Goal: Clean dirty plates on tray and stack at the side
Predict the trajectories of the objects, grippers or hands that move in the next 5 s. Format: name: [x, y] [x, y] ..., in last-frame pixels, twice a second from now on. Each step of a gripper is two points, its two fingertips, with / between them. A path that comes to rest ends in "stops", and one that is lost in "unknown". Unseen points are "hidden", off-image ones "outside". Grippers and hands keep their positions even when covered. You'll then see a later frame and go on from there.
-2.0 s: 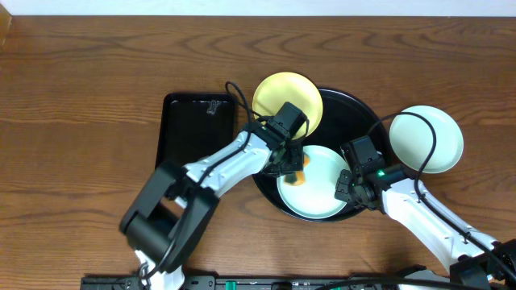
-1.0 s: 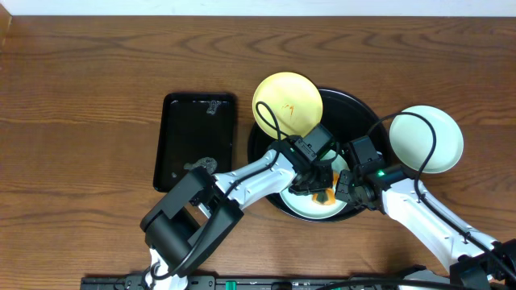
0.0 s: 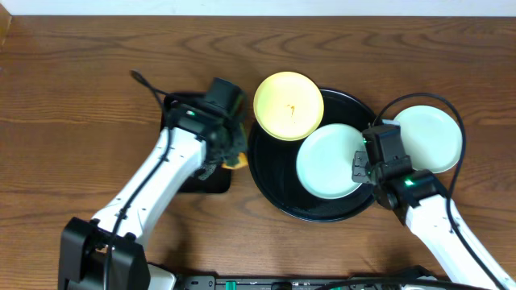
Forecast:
orange and green sponge: [235, 155] [206, 147] stops
pale green plate: [332, 161] [335, 155] [341, 151] [356, 141] [385, 150] [393, 152] [393, 152] [393, 152] [398, 150] [424, 140] [428, 138]
robot's left gripper: [227, 148]/[229, 148] [199, 142]/[200, 142] stops
robot's right gripper: [371, 156]/[371, 156] [365, 142]/[365, 142] [362, 129]/[362, 129] [370, 120]/[370, 120] [422, 125]/[422, 125] [422, 145]/[432, 149] [394, 168]/[399, 170] [345, 178]/[348, 178] [359, 164]/[363, 164] [364, 149]/[371, 150] [336, 130]/[349, 128]

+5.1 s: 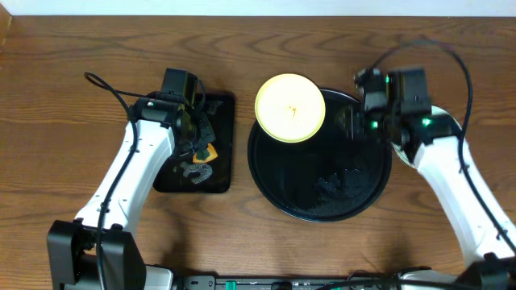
orange and green sponge: [205, 148] [205, 148] [205, 148] [206, 146] [220, 143] [279, 143] [311, 163] [303, 170] [289, 172] [285, 174] [275, 172]
yellow plate: [290, 108] [290, 108] [290, 108] [294, 121] [299, 143] [298, 160] stops
robot's left gripper: [198, 143]/[200, 143] [198, 143]/[200, 143] [198, 143]/[200, 143] [198, 144]/[200, 143] [215, 130]/[216, 129] [280, 138]/[281, 138] [315, 165]/[316, 165] [289, 161]/[291, 161] [277, 175]/[279, 175] [297, 165]/[298, 165] [266, 165]/[267, 165]
robot's right gripper: [336, 114]/[349, 112] [320, 103]/[334, 101] [319, 110]/[327, 110] [322, 116]/[322, 116] [332, 144]/[332, 144] [331, 160]/[331, 160] stops

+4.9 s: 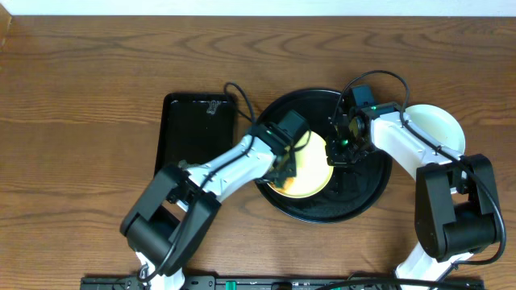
orange and green sponge: [284, 176] [238, 160] [200, 147] [193, 149] stops
yellow plate: [297, 164] [299, 159] [306, 152] [323, 145] [326, 151] [324, 150] [315, 145] [315, 128] [323, 121] [323, 120] [334, 112]
robot's left gripper: [275, 173]/[277, 173] [234, 141]/[236, 141] [191, 140]/[192, 139] [186, 143]/[188, 142] stops
robot's right gripper: [332, 163]/[332, 163] [331, 161]/[331, 161] [342, 139]/[342, 139] [352, 126]/[352, 126] [352, 127]/[371, 125] [349, 141]/[359, 142] [344, 141]/[344, 141] [355, 116]/[355, 116] [360, 108]/[360, 108] [351, 107]/[351, 107] [358, 104]/[358, 104]

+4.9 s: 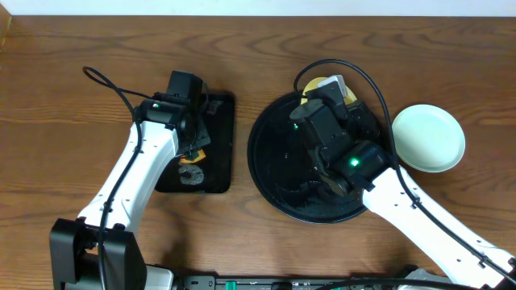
orange and green sponge: [193, 150] [193, 150] [198, 140] stops
yellow plate: [329, 113] [352, 111] [400, 114] [431, 128] [428, 137] stops
robot's left gripper: [186, 144]/[188, 143] [186, 144]/[188, 143] [191, 132]/[192, 132] [196, 128]/[197, 128] [187, 134]/[208, 133] [173, 147]/[203, 144] [164, 191]/[196, 186] [154, 187]/[193, 182] [151, 191]/[191, 187] stops
robot's right gripper: [358, 105]/[358, 105] [373, 106]/[373, 106] [442, 126]/[442, 126] [477, 143]/[477, 144] [450, 130]/[463, 140] [376, 126]/[413, 133] [366, 165]/[404, 169] [376, 179]/[421, 175] [377, 193]/[422, 189] [378, 199]/[423, 196] [381, 170]/[430, 163]

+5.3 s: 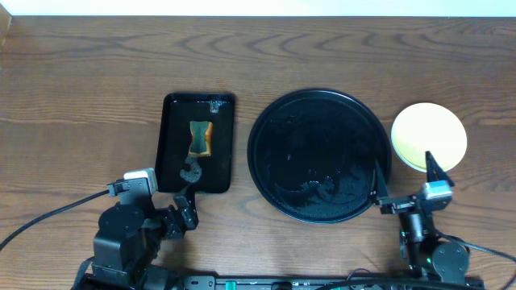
robot's left gripper: [151, 191]/[191, 187] [151, 191]/[191, 187] [151, 191]/[191, 187] [146, 191]/[187, 186] [144, 175]/[182, 172] [140, 167]/[178, 163] stops
robot's right gripper: [375, 162]/[422, 154] [368, 169]/[412, 162] stops

